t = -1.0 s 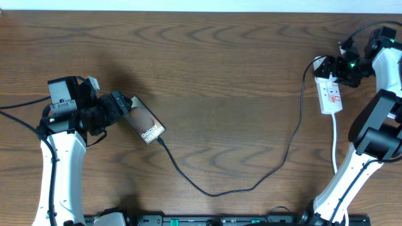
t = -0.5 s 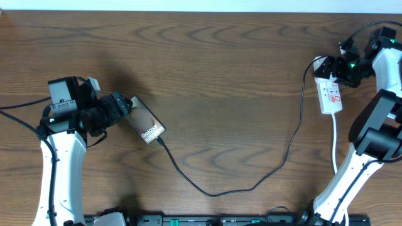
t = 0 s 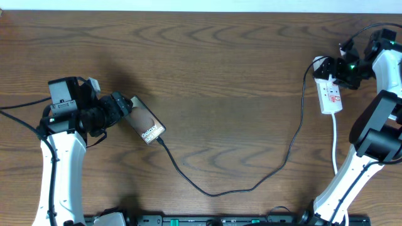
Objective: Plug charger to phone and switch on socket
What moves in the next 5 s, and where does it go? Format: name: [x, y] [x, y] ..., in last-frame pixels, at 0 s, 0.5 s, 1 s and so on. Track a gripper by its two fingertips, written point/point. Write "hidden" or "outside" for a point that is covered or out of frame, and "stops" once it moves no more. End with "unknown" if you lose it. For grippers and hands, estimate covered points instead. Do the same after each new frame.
robot's left gripper: [111, 117]/[131, 102] [111, 117]/[131, 102] [111, 117]/[131, 102] [111, 117]/[131, 102] [103, 126]/[129, 114] [97, 109]/[126, 107] [105, 130]/[131, 126] stops
robot's right gripper: [314, 75]/[332, 82] [326, 77]/[351, 90] [346, 70]/[376, 87] [346, 70]/[376, 87] [346, 70]/[376, 87] [347, 70]/[376, 88] [346, 70]/[376, 88] [346, 70]/[376, 88] [346, 70]/[376, 88] [349, 72]/[380, 89] [355, 53]/[388, 69]

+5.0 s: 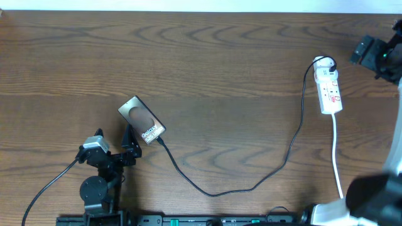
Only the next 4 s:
robot's right gripper: [355, 53]/[388, 69] [319, 66]/[356, 75] [305, 116]/[338, 124] [300, 126]/[337, 130] stops

